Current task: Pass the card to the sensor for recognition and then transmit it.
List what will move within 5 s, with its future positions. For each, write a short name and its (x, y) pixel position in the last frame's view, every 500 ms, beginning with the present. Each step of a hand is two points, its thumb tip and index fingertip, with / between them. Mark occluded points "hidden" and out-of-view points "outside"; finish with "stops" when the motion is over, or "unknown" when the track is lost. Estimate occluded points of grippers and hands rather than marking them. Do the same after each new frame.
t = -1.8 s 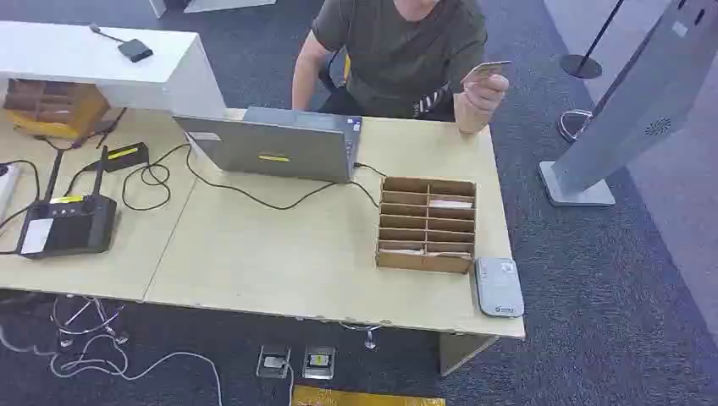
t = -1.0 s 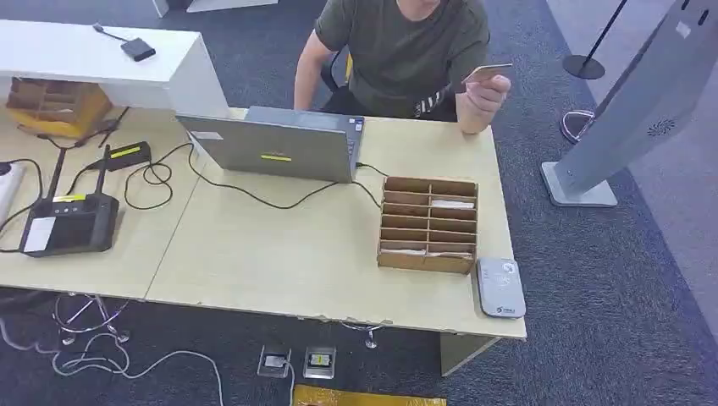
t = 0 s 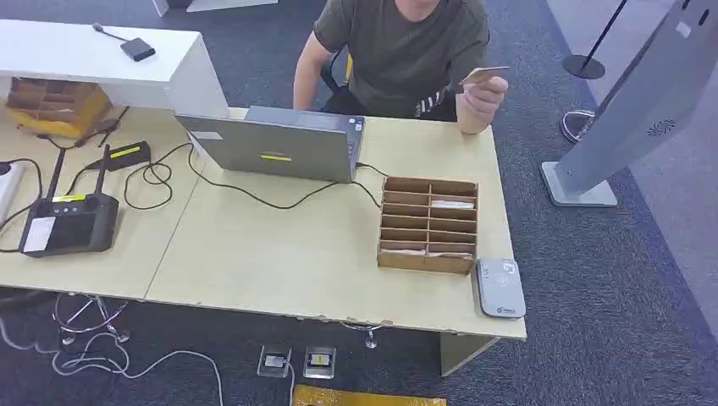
small tan printed card: (484, 75) (480, 73) (477, 71) (400, 39) (444, 118) (480, 186) (485, 199) (484, 196) (473, 173) (465, 140) (492, 150)
robot hand: outside outside outside (510, 185)/(512, 114) (490, 197)/(495, 131) (478, 206)/(486, 142) (477, 207)/(485, 144) (487, 207)/(493, 147) (531, 203)/(536, 161) (553, 202)/(570, 157) (564, 199)/(586, 151)
human hand: (469, 84)/(490, 80) (465, 83)/(487, 78) (462, 81)/(484, 76) (408, 52)/(411, 46) (449, 117)/(456, 120) (476, 177)/(488, 182) (483, 190)/(494, 194) (485, 187)/(495, 191) (478, 166)/(487, 170) (472, 134)/(475, 140) (496, 144)/(505, 150)

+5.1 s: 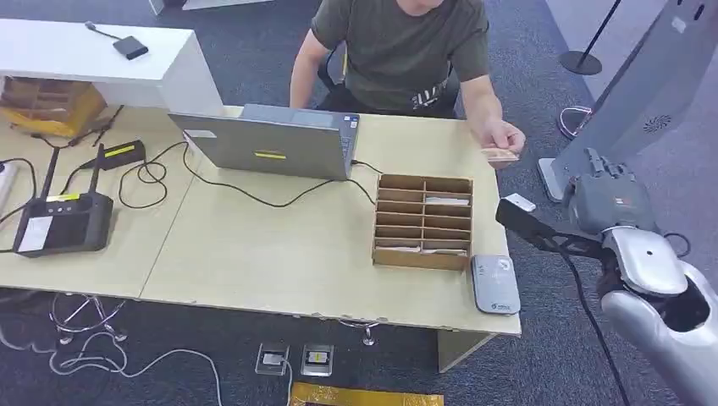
small tan printed card: (499, 155) (521, 172) (551, 192) (555, 188) (559, 185) (569, 203) (573, 215) (553, 231) (527, 246) (516, 251) (511, 257)
robot hand: (565, 199)/(588, 150) (555, 203)/(583, 146) (554, 202)/(583, 142) (556, 201)/(578, 158) (559, 200)/(572, 173) (567, 211)/(576, 185) (570, 220)/(577, 195) (551, 237)/(558, 211) (526, 251)/(531, 226) (514, 257)/(518, 233) (508, 262)/(512, 241)
human hand: (503, 148)/(513, 154) (525, 164)/(535, 167) (551, 183)/(562, 185) (558, 182)/(570, 184) (565, 182)/(578, 184) (480, 119)/(481, 127) (411, 88)/(406, 98) (382, 100)/(379, 109) stops

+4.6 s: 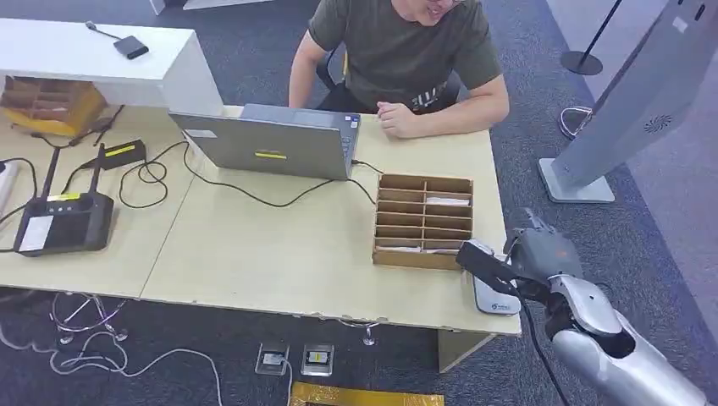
small tan printed card: (514, 252) (510, 258) (506, 264) (494, 266) (488, 267) (494, 269) (512, 273) (530, 278) (543, 279) (548, 276) (539, 269)
robot hand: (512, 258)/(516, 234) (507, 264)/(511, 242) (503, 269)/(507, 250) (492, 272)/(496, 252) (485, 273)/(490, 253) (492, 274)/(497, 255) (510, 279)/(516, 259) (529, 284)/(536, 263) (542, 286)/(549, 265) (547, 282)/(554, 262) (537, 274)/(545, 255)

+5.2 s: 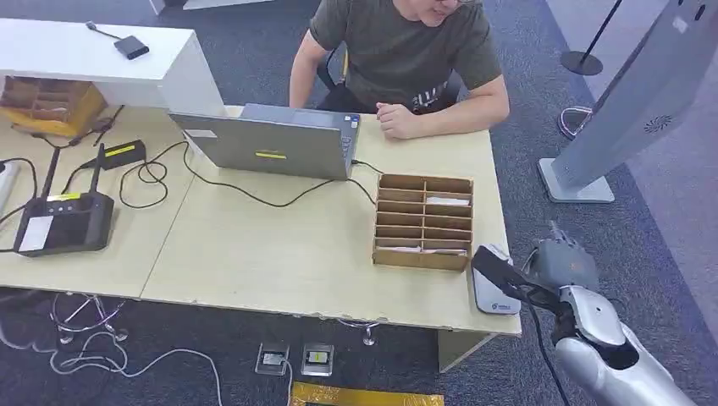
small tan printed card: (532, 265) (507, 263) (488, 260) (485, 255) (507, 249) (525, 242) (533, 233) (528, 225) (495, 189) (466, 163) (447, 155)
robot hand: (530, 270)/(537, 250) (505, 268)/(510, 248) (486, 265)/(490, 245) (483, 261)/(488, 240) (505, 255)/(510, 234) (523, 248)/(530, 228) (531, 240)/(537, 219) (526, 231)/(533, 210) (493, 195)/(498, 173) (464, 169)/(468, 147) (445, 162)/(449, 140)
human hand: (379, 104)/(377, 113) (379, 104)/(377, 113) (379, 104)/(377, 113) (379, 104)/(377, 113) (379, 104)/(377, 113) (379, 104)/(377, 113) (379, 104)/(377, 113) (379, 104)/(377, 113) (395, 104)/(391, 115) (411, 118)/(415, 128) (426, 148)/(445, 154)

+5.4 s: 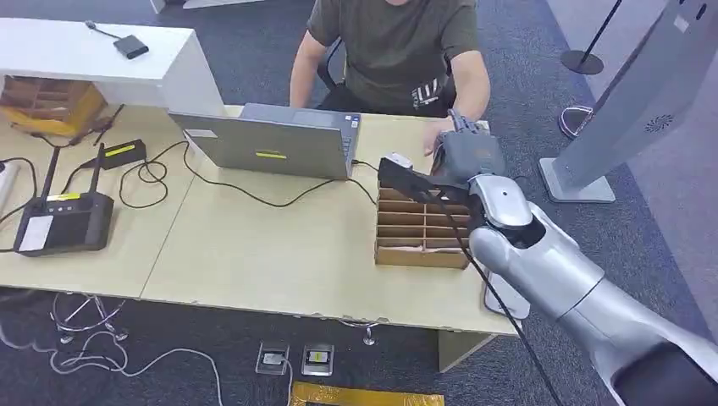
small tan printed card: (439, 157) (438, 159) hidden hidden hidden (401, 147) stops
robot hand: (438, 163)/(441, 141) (435, 165)/(439, 145) (427, 177)/(443, 103) (435, 186)/(458, 121) (443, 194)/(473, 139) (452, 207)/(487, 157) (471, 238)/(501, 176) (489, 269)/(514, 194) (491, 287)/(510, 207) (466, 284)/(480, 210) (442, 282)/(451, 214)
human hand: (426, 151)/(442, 157) (426, 155)/(442, 159) (414, 107)/(412, 114) (436, 144)/(438, 153) (457, 181)/(465, 192) (474, 211)/(486, 223) (474, 209)/(485, 223) (474, 207)/(484, 223) (460, 195)/(469, 211) (426, 166)/(431, 181) (393, 137)/(394, 150)

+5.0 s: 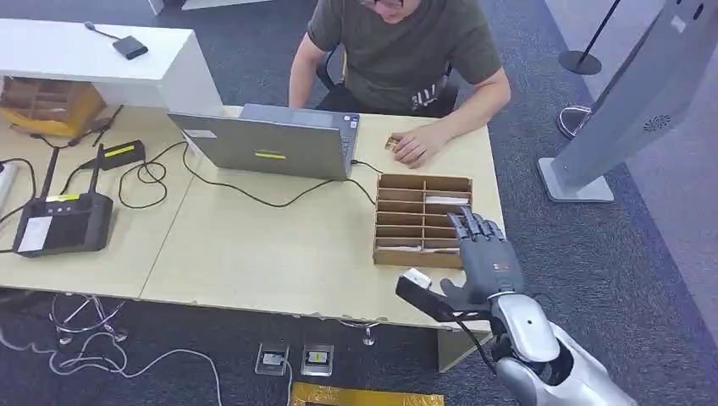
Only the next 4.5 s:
brown and white card: (447, 251) (447, 251) (447, 251) (447, 251) (447, 252) (447, 254) (447, 257) (460, 237) (495, 185) (530, 132)
robot hand: (442, 282)/(451, 214) (439, 282)/(446, 217) (440, 280)/(449, 217) (442, 278)/(453, 217) (444, 276)/(454, 222) (445, 272)/(454, 229) (446, 267)/(453, 236) (460, 245)/(467, 219) (495, 197)/(503, 167) (529, 149)/(538, 114)
human hand: (393, 137)/(394, 150) (391, 138)/(389, 149) (390, 139)/(387, 149) (390, 139)/(387, 149) (390, 139)/(387, 149) (390, 139)/(387, 149) (390, 139)/(387, 149) (398, 135)/(396, 145) (418, 125)/(419, 136) (438, 115)/(442, 127)

